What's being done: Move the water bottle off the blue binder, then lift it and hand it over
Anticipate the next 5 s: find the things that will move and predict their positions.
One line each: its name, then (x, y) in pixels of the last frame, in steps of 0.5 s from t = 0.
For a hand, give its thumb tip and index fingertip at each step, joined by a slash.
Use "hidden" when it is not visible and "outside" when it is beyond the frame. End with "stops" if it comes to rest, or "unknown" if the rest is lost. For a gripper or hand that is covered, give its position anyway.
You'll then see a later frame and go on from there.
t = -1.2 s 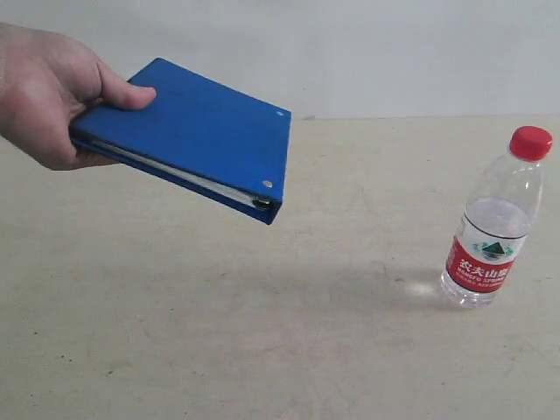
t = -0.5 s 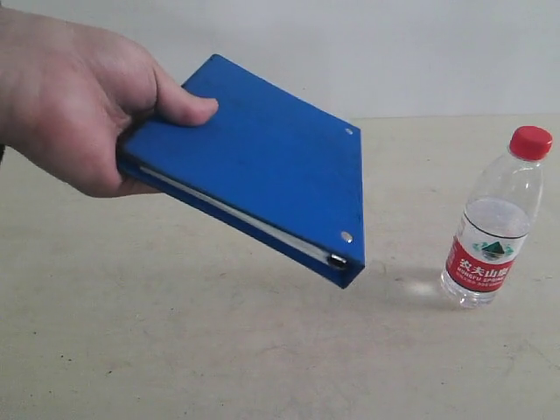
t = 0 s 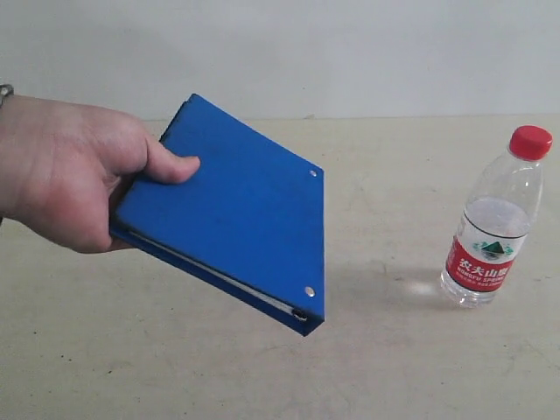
blue binder: (234, 211) (229, 202) (234, 195) (225, 201) (217, 207) (223, 184) (217, 195) (218, 190) (213, 217) (203, 242) (170, 270)
human hand: (200, 162)/(182, 186) (196, 157)/(180, 179) (199, 144)/(181, 170) (191, 149)/(173, 175) (183, 155)/(165, 181) (185, 132)/(168, 160) (179, 142)/(162, 170) (182, 140)/(164, 167) (176, 164)/(158, 191) (163, 183)/(144, 213) (129, 208)/(109, 238)

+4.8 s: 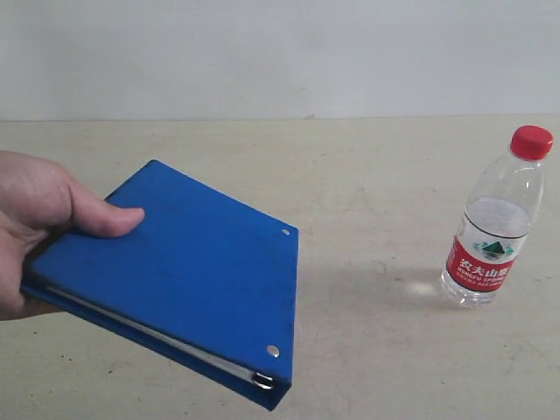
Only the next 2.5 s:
blue binder: (184, 276) (157, 265) (159, 257) (168, 235) (176, 264) (186, 260)
human hand: (144, 213)/(124, 243) (114, 203)/(95, 231) (121, 190)/(103, 214) (137, 164)/(123, 170) (150, 196)/(135, 191) (160, 198)/(144, 202)

